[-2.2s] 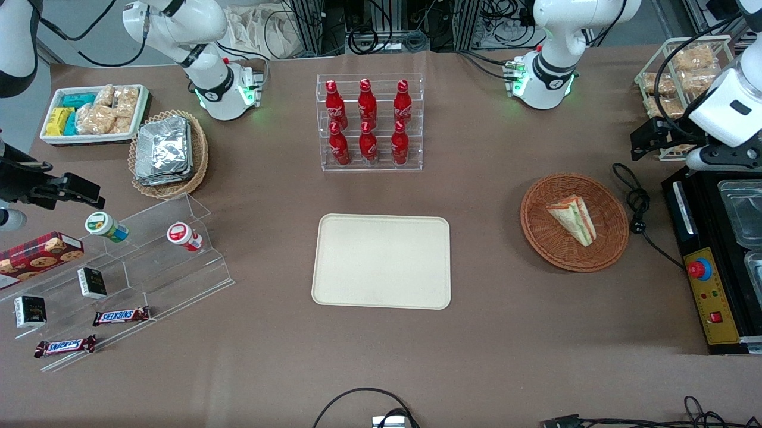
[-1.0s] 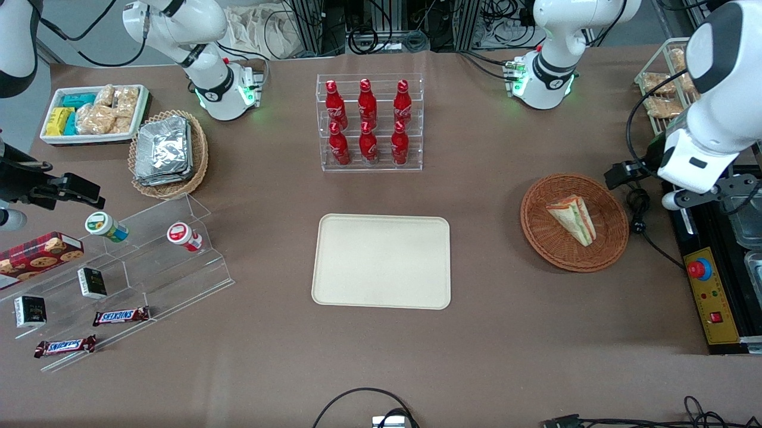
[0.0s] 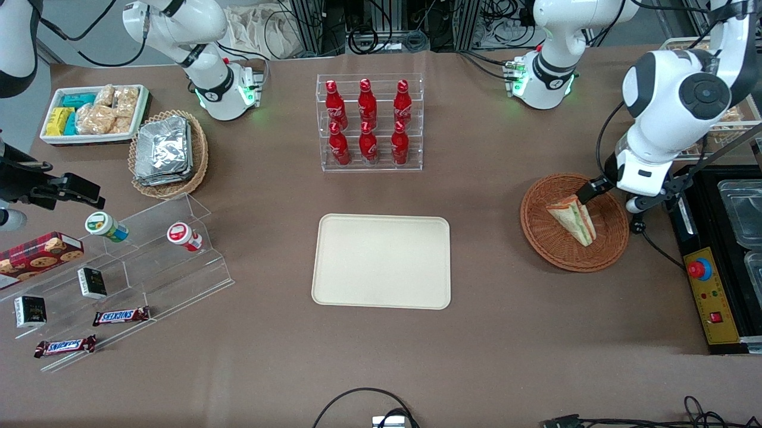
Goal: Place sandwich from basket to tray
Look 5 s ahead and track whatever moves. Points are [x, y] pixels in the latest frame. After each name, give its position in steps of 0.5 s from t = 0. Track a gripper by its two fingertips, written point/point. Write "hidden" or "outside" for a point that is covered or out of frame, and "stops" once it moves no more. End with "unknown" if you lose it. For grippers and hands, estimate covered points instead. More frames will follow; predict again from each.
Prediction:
wrapped triangular sandwich: [574, 219] [574, 219] [574, 219] [574, 219] [574, 219] [574, 219] [577, 219] [579, 220] [559, 222] [540, 224] [517, 228]
gripper: [582, 202]/[612, 186] [573, 210]/[599, 194] [573, 214]/[597, 198] [571, 217]/[594, 200] [567, 221]/[588, 204] [564, 221]/[581, 208] [569, 218]/[574, 214] [577, 212]/[582, 210] [576, 209]/[583, 209] [550, 211]/[557, 212] [506, 212]/[513, 213]

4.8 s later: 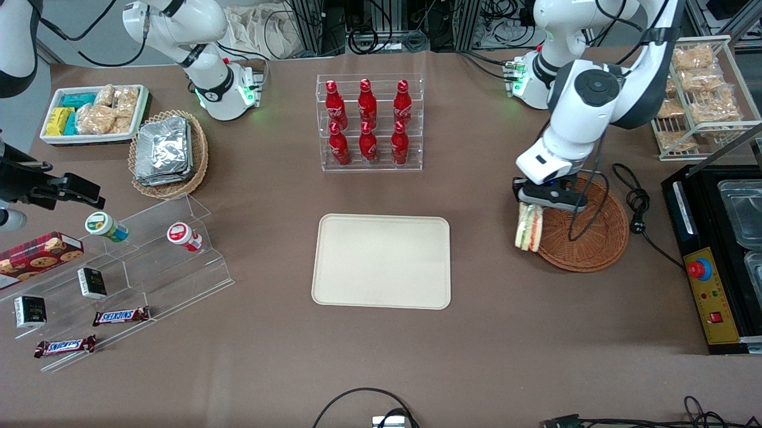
wrapped triangular sandwich: [529, 225] [501, 233] [473, 242] [451, 250] [435, 258] [428, 260] [423, 261] stops
gripper: [527, 211]/[534, 213] [486, 218]/[493, 219] [464, 228]/[471, 229] [444, 238]/[450, 238] [430, 246]/[437, 247] [426, 250]/[432, 251] [420, 252]/[427, 253] [418, 253]/[427, 254] [408, 254]/[437, 256] [415, 265]/[448, 264] [439, 274]/[476, 266]

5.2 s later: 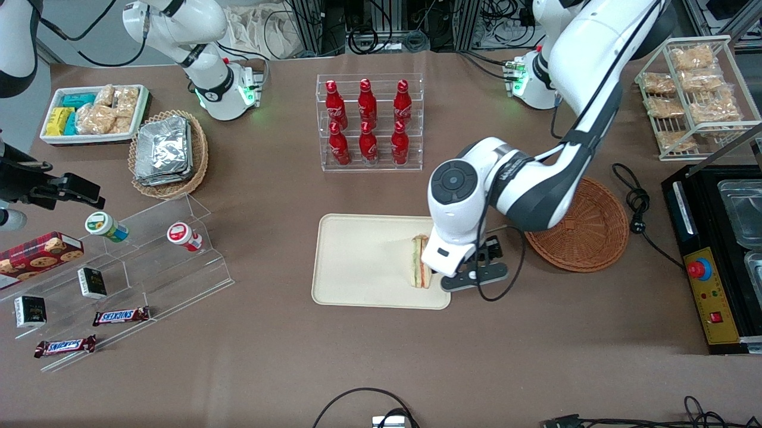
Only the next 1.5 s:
gripper: [448, 273]/[486, 264] [510, 272]/[552, 258] [532, 263]/[575, 250] [574, 254]/[621, 244]

